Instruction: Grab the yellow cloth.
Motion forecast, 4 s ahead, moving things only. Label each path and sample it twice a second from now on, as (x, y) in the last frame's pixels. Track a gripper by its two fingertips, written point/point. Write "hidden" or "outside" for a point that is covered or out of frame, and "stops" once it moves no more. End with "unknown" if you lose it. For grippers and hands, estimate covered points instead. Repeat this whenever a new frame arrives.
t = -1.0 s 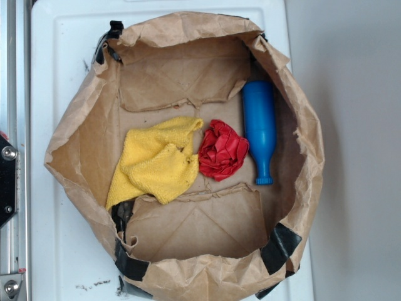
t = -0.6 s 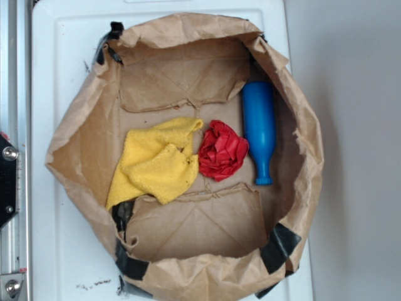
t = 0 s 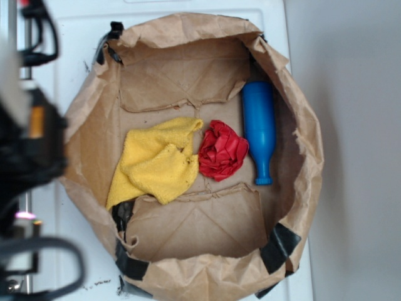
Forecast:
yellow cloth: (157, 161) (157, 161) (157, 161) (157, 161) (157, 161) (156, 162) (154, 164) (151, 169) (146, 175)
black robot gripper: (28, 116)/(25, 182) (159, 113)/(154, 176) (164, 118)/(158, 179) (169, 123)/(161, 181) (174, 129)/(165, 184) (179, 137)/(170, 183) (171, 151)/(166, 173) (167, 156)/(164, 168) (166, 155)/(163, 168)

